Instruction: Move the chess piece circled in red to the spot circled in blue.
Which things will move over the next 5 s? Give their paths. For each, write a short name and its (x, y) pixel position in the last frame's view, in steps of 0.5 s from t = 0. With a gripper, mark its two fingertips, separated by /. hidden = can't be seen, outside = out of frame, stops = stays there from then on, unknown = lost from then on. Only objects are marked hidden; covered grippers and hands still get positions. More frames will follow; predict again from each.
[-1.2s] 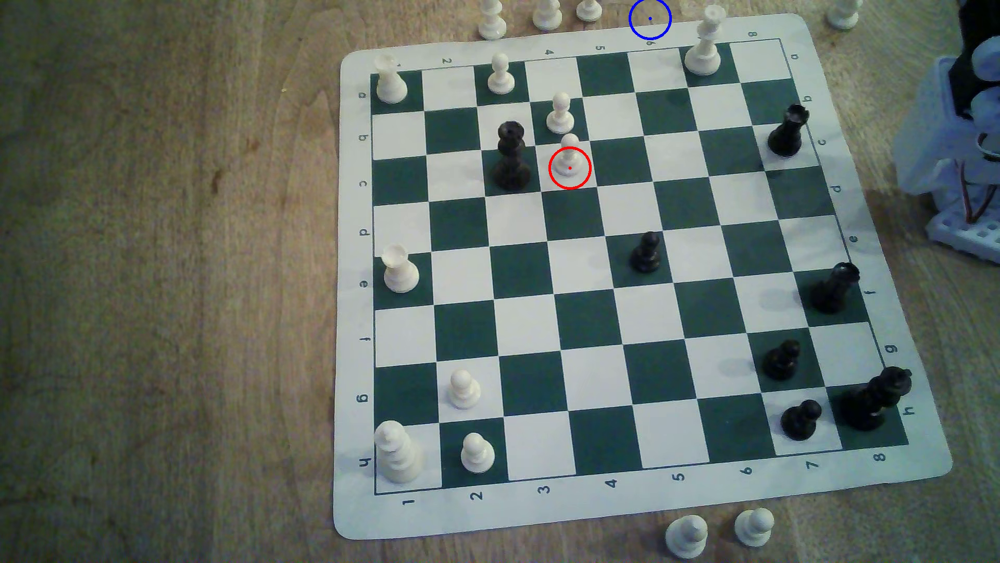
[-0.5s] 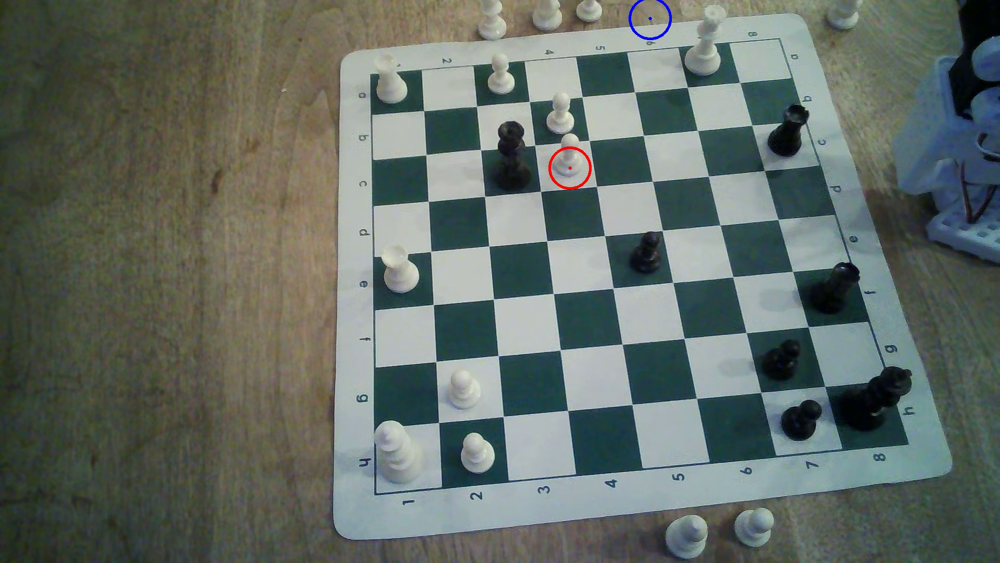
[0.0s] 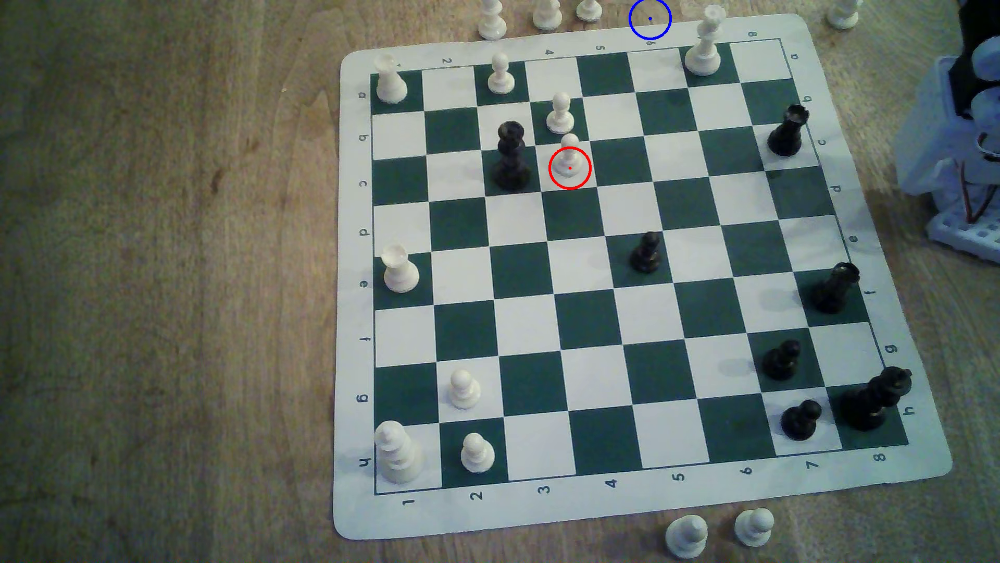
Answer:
gripper: outside outside (719, 21)/outside (679, 92)/(675, 52) (597, 110)/(600, 78) (570, 133)/(573, 104) (560, 156)/(563, 130) (556, 171)/(559, 145) (559, 164)/(561, 151) (574, 178)/(574, 170) (601, 15)/(603, 7)

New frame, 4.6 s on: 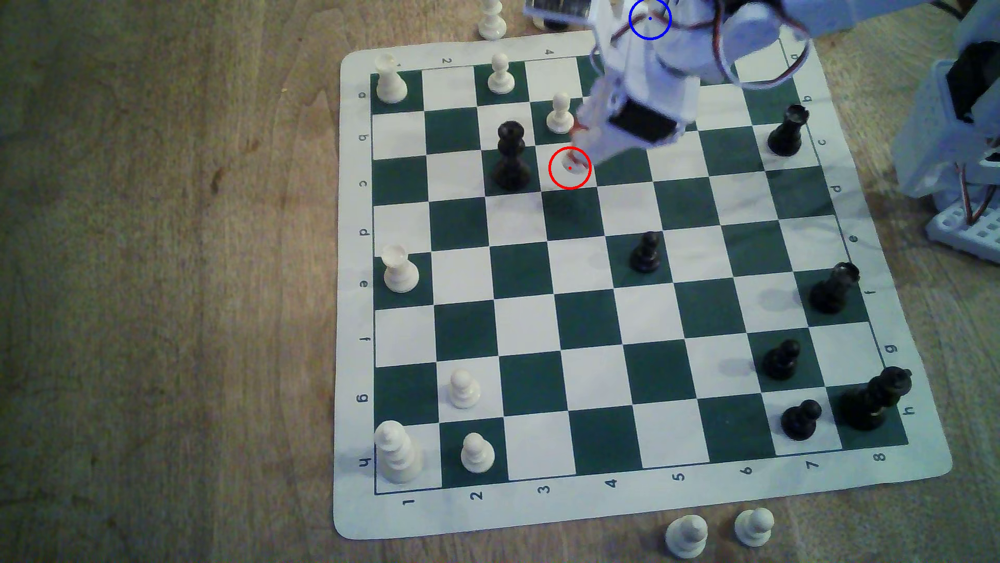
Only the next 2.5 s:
white pawn: (577, 152) hidden (623, 2) (641, 8) (648, 11) (650, 12)
gripper: (568, 167)/(568, 159) outside (598, 8)/(601, 1) (623, 15)/(625, 7) (622, 14)/(624, 6) (626, 21)/(631, 1)

